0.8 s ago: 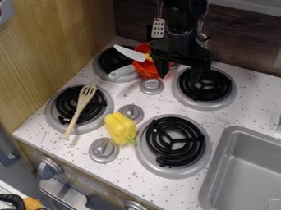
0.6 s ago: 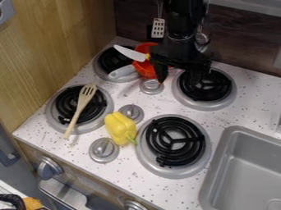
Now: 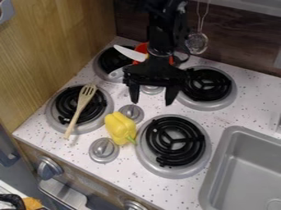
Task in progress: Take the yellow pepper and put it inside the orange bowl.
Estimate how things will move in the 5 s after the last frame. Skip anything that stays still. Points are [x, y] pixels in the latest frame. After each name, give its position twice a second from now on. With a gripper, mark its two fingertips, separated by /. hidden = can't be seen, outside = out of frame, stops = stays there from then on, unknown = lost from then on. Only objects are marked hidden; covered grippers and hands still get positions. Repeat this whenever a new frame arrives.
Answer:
yellow pepper: [121, 128] [121, 128] [121, 128] [121, 128] [123, 128] [122, 128] [123, 119] [136, 93] [150, 75] [157, 63] [158, 56]
black robot gripper: [135, 103]/[168, 105] [119, 111]/[150, 108] [113, 120]/[142, 114] [109, 128]/[135, 119] [111, 138]/[137, 127] [110, 137]/[133, 126] [110, 125]/[135, 116] [122, 97]/[149, 93] [137, 75]/[164, 80] [146, 60]/[169, 69] [150, 54]/[167, 64]

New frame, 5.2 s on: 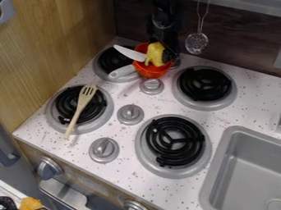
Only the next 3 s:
yellow pepper: [158, 54] [155, 53] [155, 57] [156, 59] stops
black robot gripper: [151, 52]/[165, 63] [153, 50]/[158, 63] [153, 54]/[156, 67] [152, 54]/[154, 71] [151, 50]/[151, 68] [150, 46]/[147, 63] [149, 44]/[145, 60]

